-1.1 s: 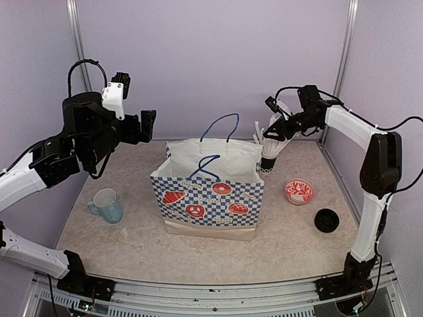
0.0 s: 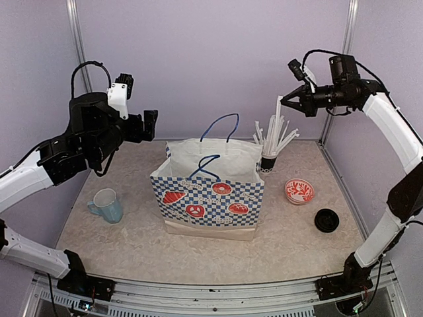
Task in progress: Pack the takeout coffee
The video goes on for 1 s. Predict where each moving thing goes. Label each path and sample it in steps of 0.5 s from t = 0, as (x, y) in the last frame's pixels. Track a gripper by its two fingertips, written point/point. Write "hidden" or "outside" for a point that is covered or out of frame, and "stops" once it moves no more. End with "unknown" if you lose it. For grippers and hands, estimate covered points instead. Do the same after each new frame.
white paper-wrapped straw: (275, 127) (261, 119) hidden
robot's left gripper: (124, 109)/(156, 113) (124, 112)/(156, 115) (112, 111)/(143, 109)
robot's right gripper: (282, 102)/(283, 101) (284, 78)/(284, 78) (264, 110)/(258, 97)

